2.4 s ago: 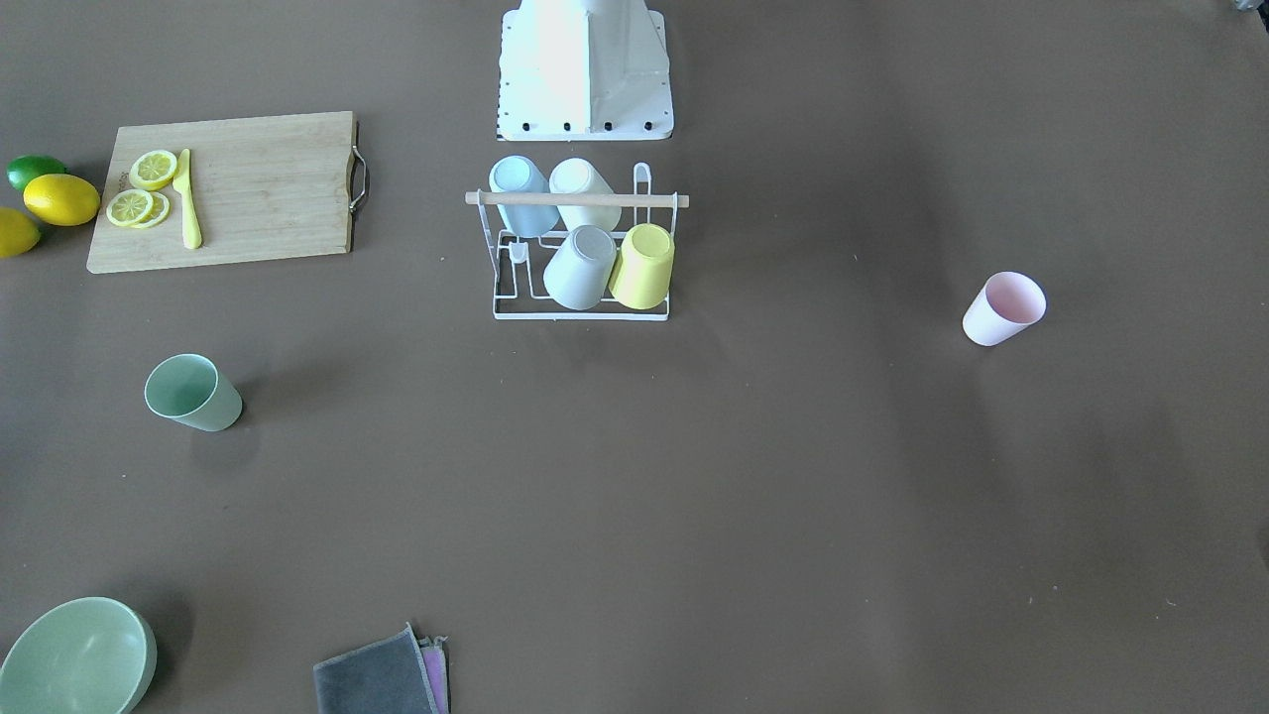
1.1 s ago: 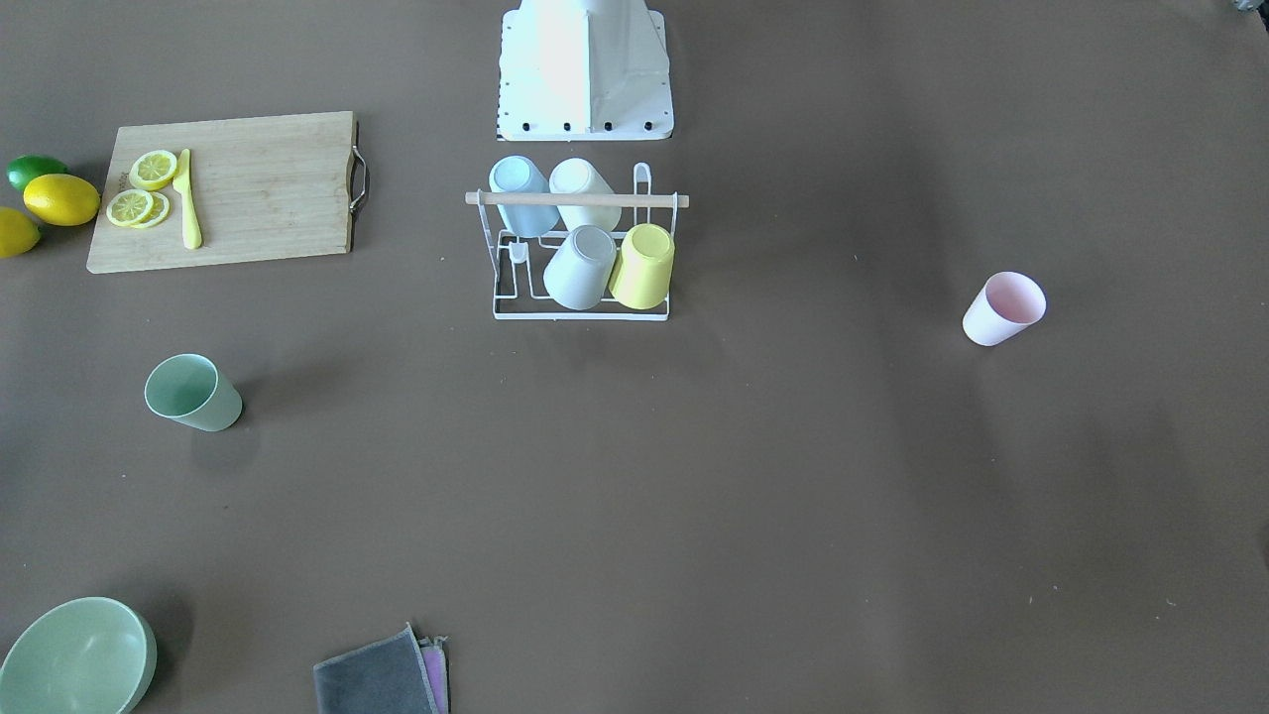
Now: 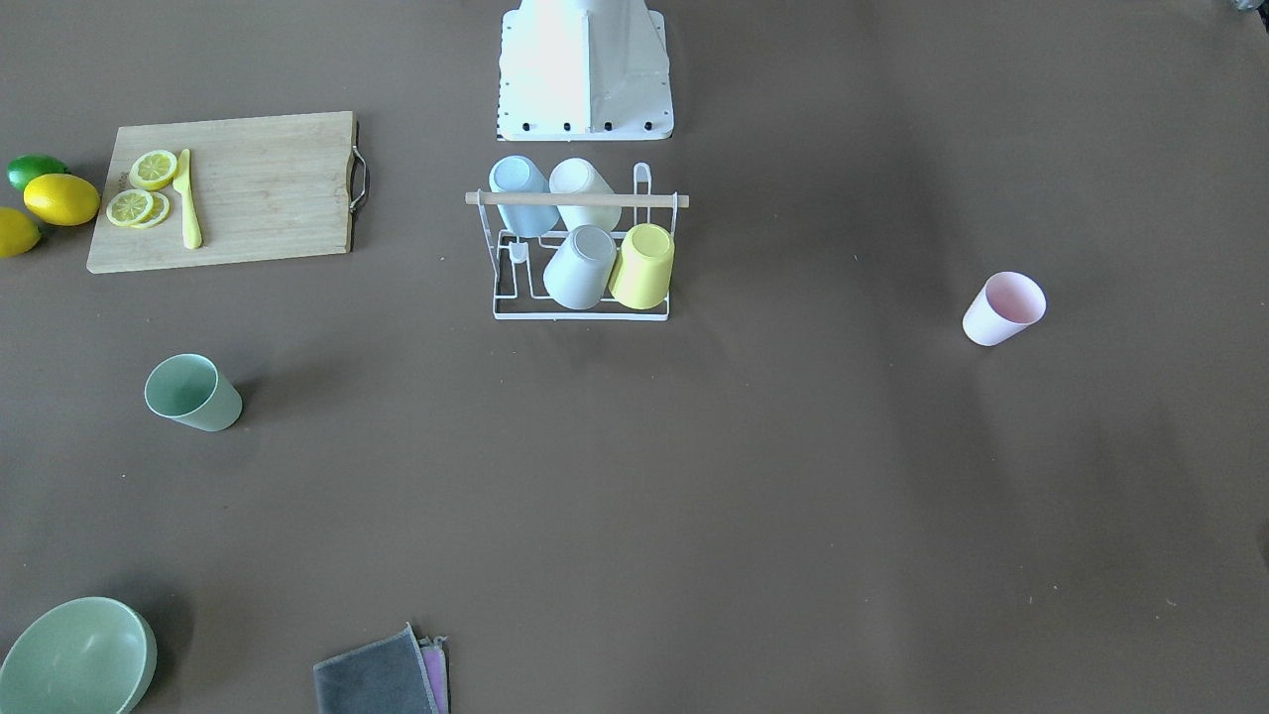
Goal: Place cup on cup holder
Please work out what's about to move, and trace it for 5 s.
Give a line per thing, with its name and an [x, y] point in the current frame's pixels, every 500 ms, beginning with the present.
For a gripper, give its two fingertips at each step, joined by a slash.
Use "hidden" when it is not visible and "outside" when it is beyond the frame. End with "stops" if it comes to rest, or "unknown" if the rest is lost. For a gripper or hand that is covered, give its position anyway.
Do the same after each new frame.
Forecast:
robot's left gripper: outside outside outside outside/[1264, 333] [1253, 325]/[1165, 326] [1139, 330]/[1058, 325] [1090, 353]/[1012, 346] [1063, 365]/[988, 355] [1040, 360]/[968, 349] [1028, 355]/[959, 341] [1023, 344]/[956, 329]
robot's right gripper: outside [3, 237]/outside [95, 296]/[3, 332] [160, 327]/[74, 369] [192, 345]/[106, 390] [232, 359]/[147, 407] [263, 378]/[185, 431] [267, 376]/[206, 440] [263, 370]/[216, 437] [258, 365]/[218, 431] [248, 364]/[214, 430]

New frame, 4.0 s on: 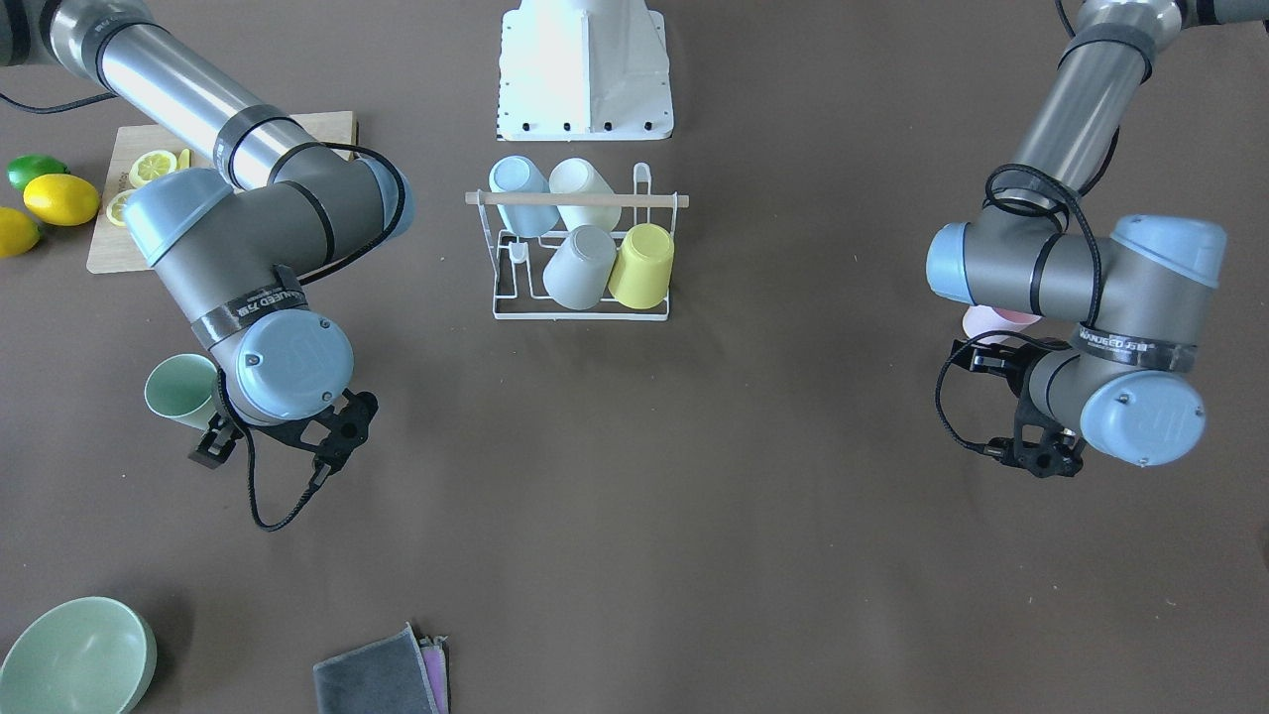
pink cup: [1003, 309] hidden hidden hidden hidden hidden hidden hidden hidden [1064, 303] [1034, 344]
robot's left gripper: [1039, 360]/[967, 348] [1028, 354]/[959, 340] [1022, 342]/[954, 328] [1017, 331]/[951, 315] [1019, 325]/[954, 309] [1017, 321]/[952, 304] [1023, 320]/[964, 303] [1026, 309]/[978, 294] [1070, 306]/[1018, 290] [1095, 324]/[1038, 302] [1108, 401]/[1047, 376]
robot's right gripper: [263, 370]/[217, 436] [256, 364]/[217, 430] [247, 365]/[213, 430] [235, 370]/[203, 435] [231, 371]/[199, 436] [228, 370]/[195, 435] [219, 371]/[185, 436] [212, 372]/[178, 437] [205, 373]/[171, 438] stops

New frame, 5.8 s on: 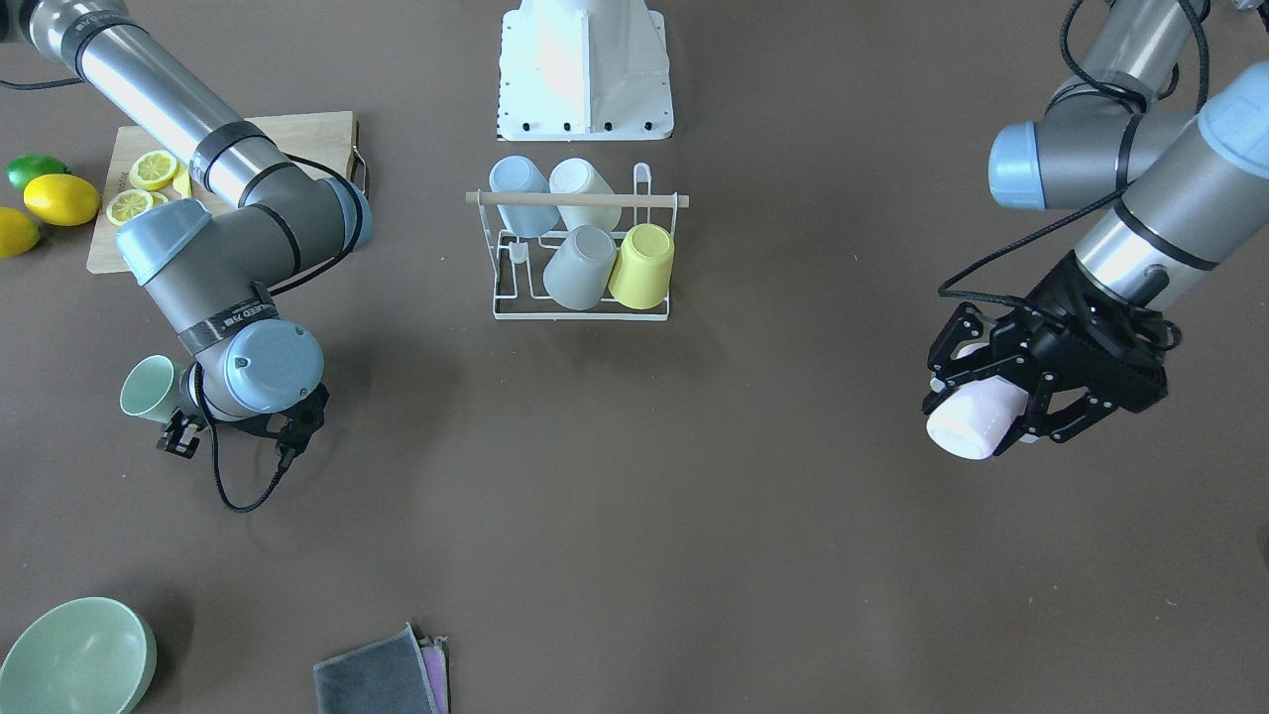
green cup: [169, 391] [145, 385] [122, 378] [96, 349] [71, 320] [76, 288] [124, 250] [173, 212] [213, 181] [278, 166] [408, 163]
pink cup: [986, 411] [886, 334] [791, 258] [740, 191] [689, 123] [656, 89] [651, 104] [645, 119] [642, 128] [641, 132] [642, 139]
robot's left gripper: [991, 451]/[930, 415] [861, 410]/[800, 364] [775, 284]/[721, 228] [689, 186]/[642, 126] [656, 126]/[612, 73] [661, 132]/[620, 87] [647, 144]/[608, 102] [642, 152]/[604, 110] [642, 159]/[604, 118] [643, 166]/[604, 126] [651, 176]/[610, 137]
robot's right gripper: [200, 376]/[172, 430] [190, 373]/[165, 422] [150, 371]/[115, 419] [106, 344]/[66, 393] [106, 299]/[65, 348] [105, 280]/[68, 332] [164, 230]/[136, 283] [234, 203]/[212, 262] [278, 163]/[250, 227] [336, 179]/[306, 245] [504, 154]/[480, 216]

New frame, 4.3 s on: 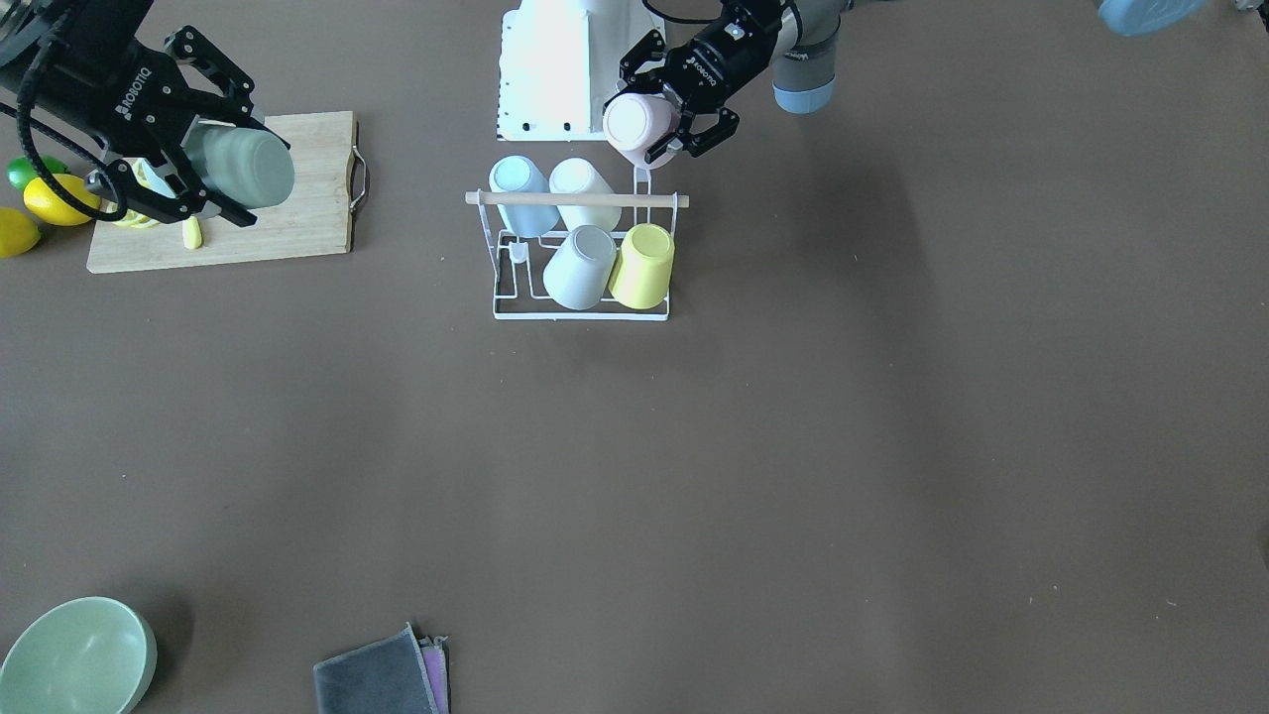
green cup: [230, 167] [360, 164] [491, 161] [518, 199] [528, 224] [531, 229] [531, 227] [529, 232] [523, 244] [519, 257] [515, 268]
pink cup: [640, 129] [641, 136] [642, 144] [641, 153] [640, 159] [641, 170] [642, 184] stops
robot's left gripper: [641, 162]/[603, 121] [649, 174]/[609, 135] [648, 175]/[607, 137] [644, 184]/[604, 146] [644, 190]/[604, 153] [656, 188]/[601, 137] [670, 176]/[608, 123] [722, 233]/[651, 183] [820, 335]/[744, 285] [895, 386]/[816, 338] [959, 400]/[878, 357]
robot's right gripper: [304, 165]/[273, 230] [448, 172]/[422, 234] [551, 147]/[527, 208] [565, 197]/[536, 254] [573, 224]/[545, 278] [581, 220]/[555, 272] [580, 218]/[554, 269] [572, 214]/[548, 264] [573, 213]/[549, 263] [571, 198]/[538, 266] [571, 197]/[538, 266]

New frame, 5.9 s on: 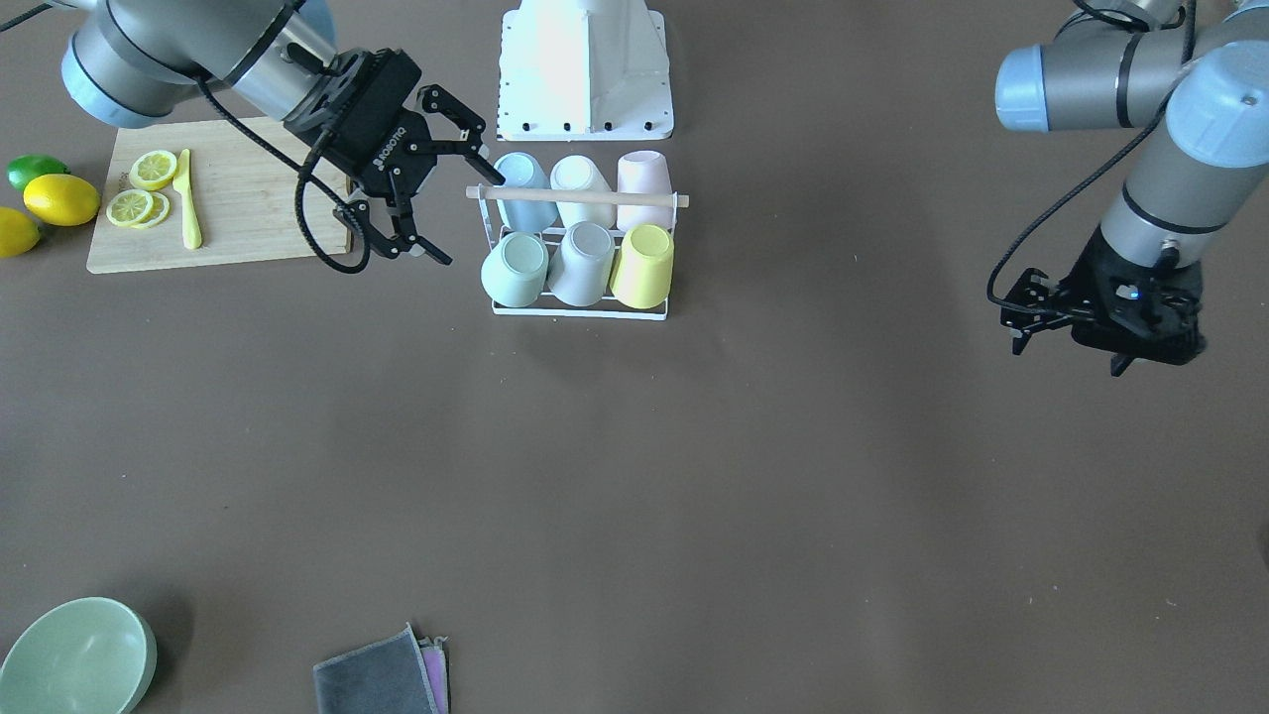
robot's left gripper: [1106, 371]/[1016, 350] [1267, 318]/[1180, 311] outside/[1266, 255] outside outside outside outside stops
robot's right gripper: [506, 189]/[460, 262] [337, 218]/[265, 271] [89, 256]/[3, 274] outside outside outside stops

